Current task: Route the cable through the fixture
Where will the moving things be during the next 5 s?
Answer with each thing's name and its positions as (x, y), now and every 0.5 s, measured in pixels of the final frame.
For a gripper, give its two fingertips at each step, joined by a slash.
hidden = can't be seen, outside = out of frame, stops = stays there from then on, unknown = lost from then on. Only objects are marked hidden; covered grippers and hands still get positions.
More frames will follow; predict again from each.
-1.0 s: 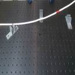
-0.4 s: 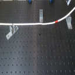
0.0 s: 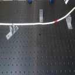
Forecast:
white cable with red marker: (40, 24) (39, 23) (38, 23) (38, 22) stops
robot gripper: outside outside (71, 16)/(71, 14) (69, 18)/(69, 15) (65, 20)/(65, 17) (64, 21)/(64, 18) (64, 21)/(64, 19) (64, 23)/(64, 21) (64, 23)/(64, 21) (63, 23)/(63, 21) (62, 23)/(63, 21)

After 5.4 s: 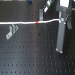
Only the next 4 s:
white cable with red marker: (38, 22) (39, 22) (40, 22) (39, 22) (39, 22) (38, 22) (38, 23) (38, 23) (38, 24)
robot gripper: (62, 23)/(62, 21) (60, 24)/(60, 22) (57, 25)/(58, 23) (55, 25)/(56, 23) (54, 26)/(54, 24) stops

